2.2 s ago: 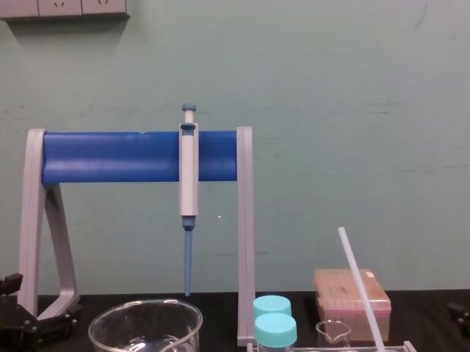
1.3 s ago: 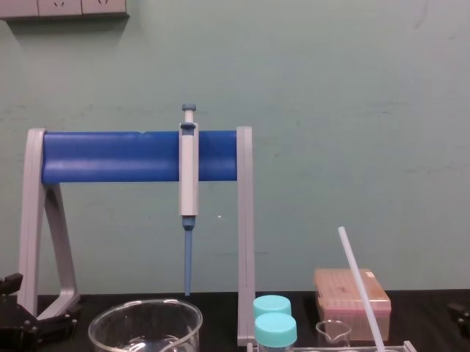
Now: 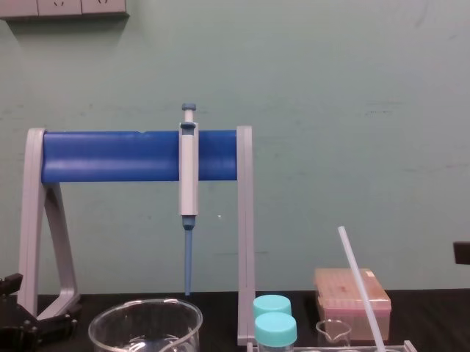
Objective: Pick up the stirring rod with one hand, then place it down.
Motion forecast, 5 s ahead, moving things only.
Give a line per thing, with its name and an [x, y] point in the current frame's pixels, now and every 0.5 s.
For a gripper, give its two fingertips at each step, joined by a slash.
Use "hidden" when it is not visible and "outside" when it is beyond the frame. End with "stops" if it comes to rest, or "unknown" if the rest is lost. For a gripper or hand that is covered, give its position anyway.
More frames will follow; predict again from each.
white stirring rod: [375, 331] [375, 331] [375, 331] [375, 331] [375, 331] [375, 331] [375, 331] [378, 323] [386, 295] [415, 217] [444, 178]
right black gripper: [455, 253]/[466, 252] [409, 259]/[427, 254] [369, 264]/[390, 258] [339, 271]/[358, 264] [322, 285]/[340, 277] [330, 284]/[345, 278] [342, 279]/[348, 276] [347, 270]/[350, 268] [361, 241]/[364, 239] [396, 166]/[399, 164] [429, 130]/[432, 127]

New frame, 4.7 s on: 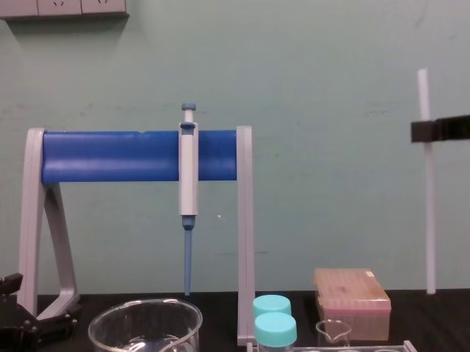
white stirring rod: [428, 181] [455, 176] [453, 176] [453, 176] [453, 176] [452, 176] [452, 176] [452, 176] [446, 177] [439, 179] [433, 180]
right black gripper: [412, 133]/[415, 131] [440, 128]/[443, 125] [437, 127]/[441, 125] [437, 127]/[440, 125] [436, 127]/[440, 125] [436, 127]/[440, 125] [436, 127]/[440, 125] [436, 127]/[440, 125] [430, 128]/[434, 125] [424, 128]/[429, 126] [419, 129]/[423, 127]

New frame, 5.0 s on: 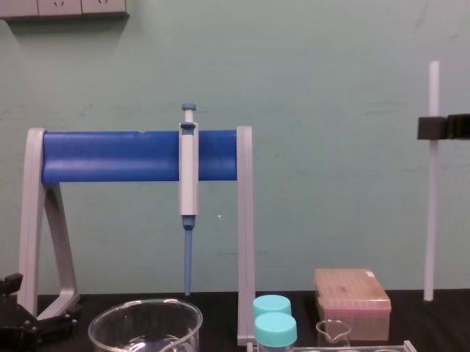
white stirring rod: [433, 180] [412, 209] [394, 235] [390, 250] [391, 269] [387, 285] [385, 298] [385, 312] [382, 321] [376, 325] [371, 329]
right black gripper: [419, 129]/[423, 127] [397, 159]/[401, 157] [378, 186]/[383, 183] [374, 202]/[380, 199] [375, 220]/[381, 217] [372, 236]/[378, 232] [370, 250]/[377, 245] [370, 264]/[376, 260] [370, 269]/[382, 264] [391, 259]/[420, 249] [408, 254]/[453, 241]

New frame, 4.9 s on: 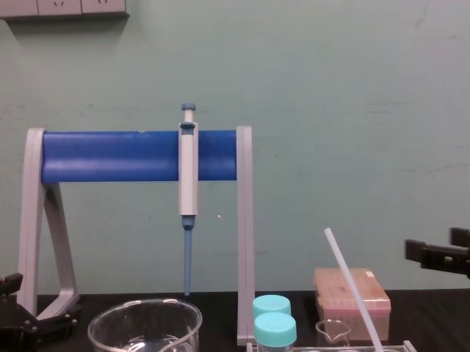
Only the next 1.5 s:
right black gripper: [407, 250]/[452, 237] [413, 268]/[458, 258] [419, 285]/[465, 279] [422, 296]/[469, 291]

